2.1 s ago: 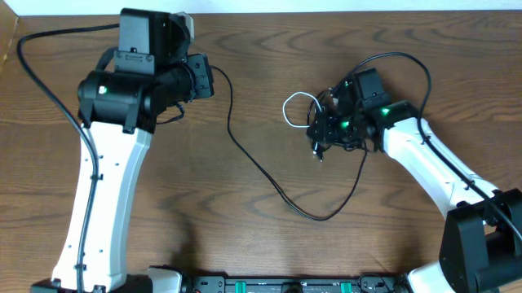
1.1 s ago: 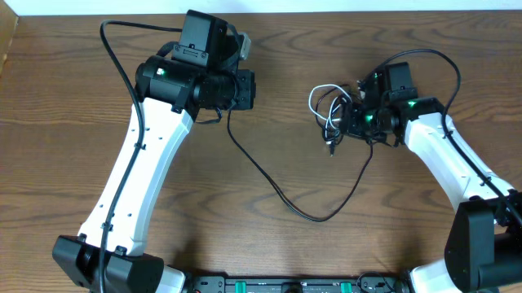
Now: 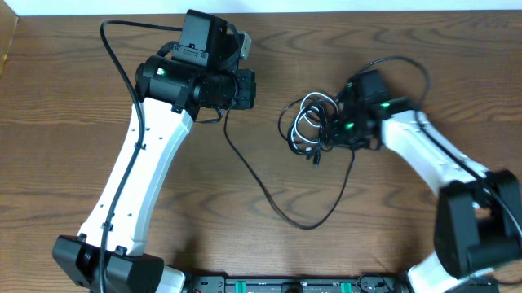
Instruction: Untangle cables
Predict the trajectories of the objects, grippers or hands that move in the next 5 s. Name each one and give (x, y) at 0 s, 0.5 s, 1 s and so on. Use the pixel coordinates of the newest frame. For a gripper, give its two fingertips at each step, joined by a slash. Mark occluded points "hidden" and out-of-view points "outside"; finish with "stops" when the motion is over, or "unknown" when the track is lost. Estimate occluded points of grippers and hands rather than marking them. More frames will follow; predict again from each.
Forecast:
white cable: (312, 119) (316, 125) (318, 125) (318, 125) (321, 127) (316, 126) (297, 116) (278, 105) (268, 100) (270, 101) (268, 105)
long black USB cable: (285, 153) (285, 153) (285, 153) (285, 153) (287, 153) (285, 153) (276, 147) (266, 142) (260, 139) stops
short black cable: (306, 130) (310, 131) (310, 131) (311, 131) (316, 133) (314, 131) (296, 119) (277, 106) (267, 99) (269, 102) (269, 105)
robot's left gripper: (253, 93)/(254, 93) (275, 98)/(276, 98) (312, 120)/(327, 124) (318, 130)/(332, 134) (324, 134)/(339, 138) (329, 138)/(330, 138) (313, 83)/(315, 83) (292, 85)/(293, 85) (283, 85)/(284, 84) (286, 86)/(287, 85) (287, 89)/(288, 89)
robot's right gripper: (321, 135)/(334, 138) (358, 114)/(377, 121) (379, 113)/(399, 122) (384, 116)/(405, 125) (384, 117)/(405, 126) (380, 116)/(402, 124) (323, 111)/(341, 109) (315, 106)/(329, 103) (309, 98)/(321, 92) (291, 95)/(302, 89) (283, 98)/(293, 93)

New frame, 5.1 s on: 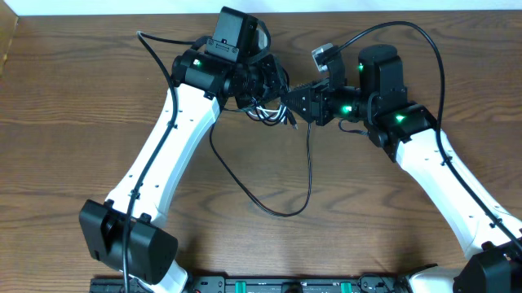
white cable: (268, 106) (270, 106) (279, 114) (285, 118) (325, 116) (366, 113) (395, 115) (342, 104) (291, 85) (310, 109) (311, 110)
long black USB cable: (260, 143) (260, 143) (266, 146) (268, 147) (293, 144) (317, 140) (332, 138) (309, 130) (293, 127) (291, 151) (291, 151)
short black cable: (269, 106) (270, 106) (279, 111) (284, 113) (322, 111) (361, 108) (387, 108) (335, 100) (289, 92) (308, 113) (306, 118)
robot's left gripper: (287, 90)/(288, 89) (287, 92)/(289, 91) (294, 102)/(296, 101) (303, 105)/(304, 105) (260, 90)/(261, 90) (208, 83)/(209, 82) (181, 85)/(182, 84) (184, 85)/(186, 85) (185, 87)/(186, 86) (185, 88)/(186, 87) (199, 85)/(201, 84)
robot's right gripper: (283, 98)/(293, 93) (290, 97)/(290, 97) (299, 92)/(299, 92) (298, 93)/(299, 93) (374, 98)/(374, 98) (441, 104)/(441, 104) (432, 101)/(432, 101) (340, 50)/(340, 50) (338, 68)/(338, 68) (314, 106)/(315, 106) (309, 113)/(326, 103)

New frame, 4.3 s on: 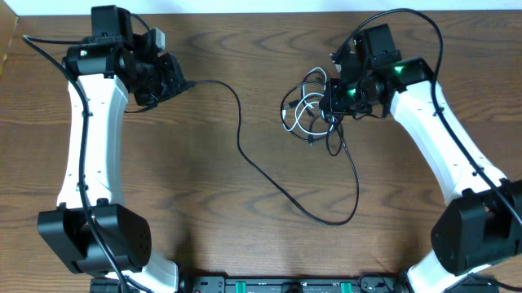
white cable: (309, 108) (310, 110) (311, 111) (312, 112) (312, 112) (312, 112) (312, 113) (306, 114) (290, 112) (284, 108) (282, 98)
long black USB cable: (290, 151) (291, 151) (291, 152) (292, 152) (292, 152) (292, 152) (291, 153) (288, 152) (286, 142) (282, 142) (277, 143)
short black cable: (308, 112) (307, 116) (306, 121) (304, 126) (304, 126) (304, 126) (304, 127) (299, 126) (288, 118) (277, 119) (264, 119)
robot's left gripper: (185, 88)/(186, 87) (188, 88)/(189, 87) (227, 75)/(236, 73) (308, 94)/(325, 97) (316, 111)/(332, 115) (318, 115)/(327, 118) (322, 115)/(324, 115) (305, 119)/(306, 119) (298, 75)/(299, 76) (295, 72)/(296, 72) (270, 67)/(271, 67)
robot's right gripper: (321, 105)/(321, 105) (306, 107)/(316, 103) (358, 93)/(386, 93) (421, 85)/(451, 95) (420, 85)/(452, 96) (419, 87)/(449, 97) (418, 87)/(449, 98) (409, 85)/(439, 94) (338, 85)/(361, 81) (293, 81)/(311, 79) (322, 82)/(322, 82)

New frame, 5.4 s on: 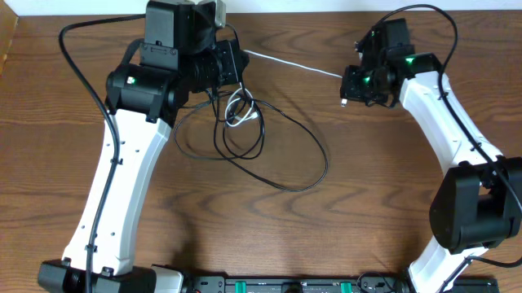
white cable: (259, 85) (260, 91) (254, 97) (254, 97) (265, 86) (279, 84) (281, 88) (266, 91) (250, 98) (251, 115) (261, 135)
long black USB cable: (257, 138) (258, 143) (258, 143) (259, 143) (263, 144) (286, 138) (303, 132) (307, 134) (306, 133) (302, 132) (297, 133)
short black cable: (217, 120) (230, 124) (227, 126) (229, 124) (245, 112) (278, 104) (297, 100) (285, 98) (273, 99) (268, 107) (263, 121)
robot's left gripper: (245, 58)/(247, 58) (241, 67)/(243, 67) (241, 67)/(243, 67) (242, 68)/(243, 67) (241, 68)/(243, 67) (215, 70)/(217, 69) (188, 79)/(190, 79) (151, 84)/(152, 84) (132, 80)/(134, 79) (190, 90)/(192, 90) (190, 89)/(202, 90)
robot's right gripper: (344, 89)/(344, 89) (301, 90)/(317, 89) (270, 98)/(285, 95) (256, 120)/(273, 113) (257, 126)/(257, 126) (357, 88)/(357, 88) (387, 86)/(387, 86) (393, 97)/(393, 97) (399, 94)/(399, 94) (356, 91)/(356, 91) (354, 95)/(354, 95)

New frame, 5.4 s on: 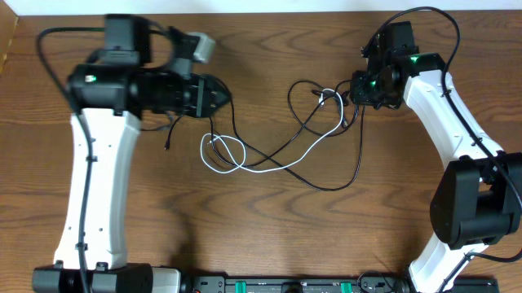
white cable: (269, 151) (273, 146) (273, 146) (273, 146) (273, 146) (265, 133) (253, 113) (263, 99) (281, 91) (273, 97) (290, 87)
long black USB cable: (294, 134) (299, 134) (299, 134) (299, 134) (294, 136) (292, 140) (291, 145) stops
robot's left gripper: (221, 94)/(233, 97) (270, 95)/(282, 100) (316, 112)/(329, 117) (342, 116)/(354, 120) (344, 114)/(356, 117) (323, 131)/(324, 131) (319, 92)/(320, 93) outside outside outside (199, 25)/(231, 14)
robot's right gripper: (351, 95)/(356, 95) (369, 95)/(374, 97) (372, 93)/(392, 100) (375, 93)/(397, 100) (392, 91)/(414, 101) (389, 92)/(411, 101) (372, 93)/(393, 100) (327, 87)/(339, 84) (289, 90)/(281, 68) (239, 87)/(239, 86) (281, 77)/(281, 77)

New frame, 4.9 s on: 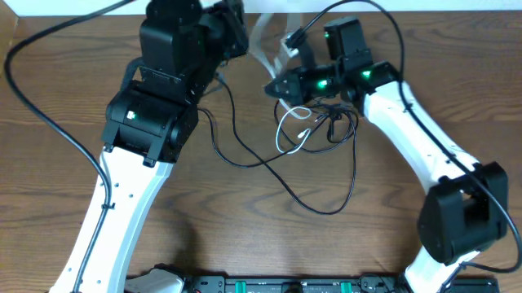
white cable: (284, 94) (314, 61) (388, 52) (405, 53) (424, 41) (443, 30) (458, 26) (465, 34) (472, 42) (475, 46) (475, 46)
robot's left gripper: (220, 9)/(241, 2) (181, 40)/(217, 30) (180, 42)/(216, 32) (182, 46)/(217, 36) (184, 47)/(219, 38) (186, 48)/(221, 39) (186, 48)/(221, 39) (192, 49)/(226, 41) (212, 73)/(245, 73) (267, 105)/(291, 114) (299, 136)/(316, 149)
robot's right gripper: (268, 89)/(268, 89) outside outside outside outside outside outside outside/(519, 7) outside/(472, 1) (394, 38)/(426, 44) (390, 45)/(426, 49)

